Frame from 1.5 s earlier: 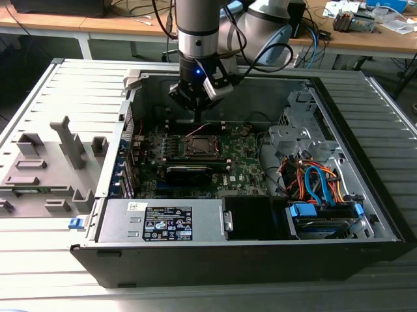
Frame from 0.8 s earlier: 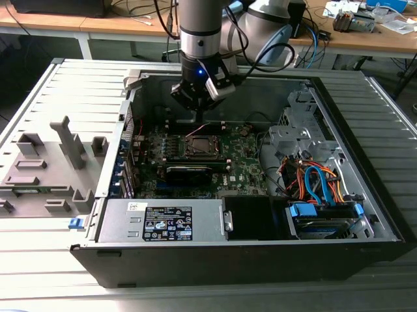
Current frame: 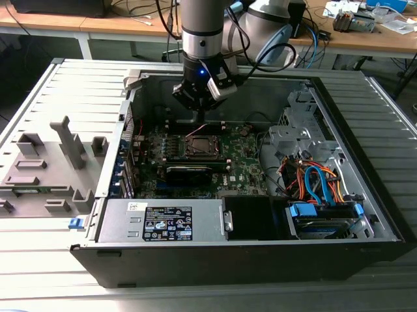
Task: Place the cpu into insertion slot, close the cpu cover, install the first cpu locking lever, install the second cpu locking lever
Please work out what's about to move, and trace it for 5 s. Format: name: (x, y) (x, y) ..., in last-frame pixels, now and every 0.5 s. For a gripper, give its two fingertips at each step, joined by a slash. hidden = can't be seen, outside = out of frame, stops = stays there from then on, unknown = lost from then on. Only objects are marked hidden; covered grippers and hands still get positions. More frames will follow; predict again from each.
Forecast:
gripper: (201, 122)/(201, 122) (202, 122)/(202, 122) (203, 122)/(203, 122) (204, 122)/(204, 122) (206, 122)/(206, 122) (207, 122)/(207, 122) (208, 122)/(208, 122) (210, 122)/(209, 122) stops

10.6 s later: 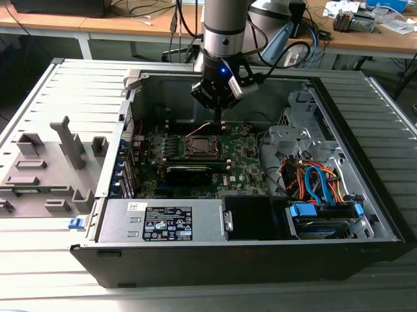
gripper: (217, 121)/(217, 121) (217, 120)/(217, 120) (213, 119)/(213, 119) (211, 120)/(211, 120) (210, 120)/(210, 120) stops

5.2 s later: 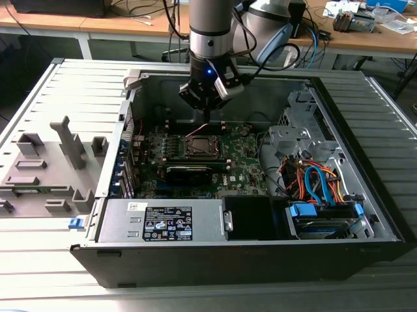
gripper: (207, 121)/(207, 121) (205, 122)/(205, 122) (196, 125)/(196, 125) (193, 128)/(193, 128) (192, 129)/(192, 129) (192, 130)/(192, 130) (192, 132)/(192, 132) (193, 134)/(193, 134) (195, 135)/(195, 135) (199, 135)/(199, 135) (204, 136)/(204, 136)

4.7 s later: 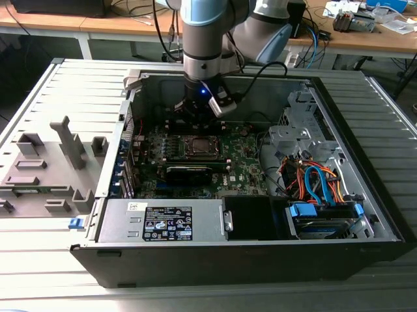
gripper: (201, 135)/(201, 135) (206, 136)/(206, 136) (209, 135)/(209, 135) (211, 131)/(210, 131) (210, 127)/(210, 127) (204, 126)/(203, 126) (197, 126)/(196, 126) (194, 129)/(194, 129) (194, 131)/(193, 131) stops

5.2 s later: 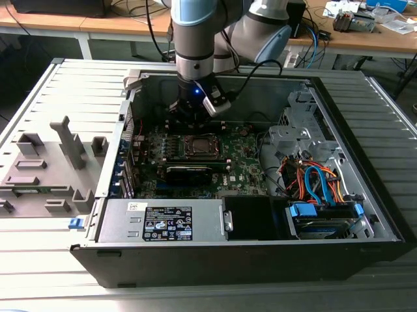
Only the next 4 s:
gripper: (197, 134)/(196, 134) (199, 135)/(199, 135) (200, 134)/(199, 134) (200, 129)/(200, 129) (198, 128)/(197, 128) (193, 128)/(193, 128) (190, 128)/(190, 128) (190, 132)/(190, 132) (191, 133)/(191, 133)

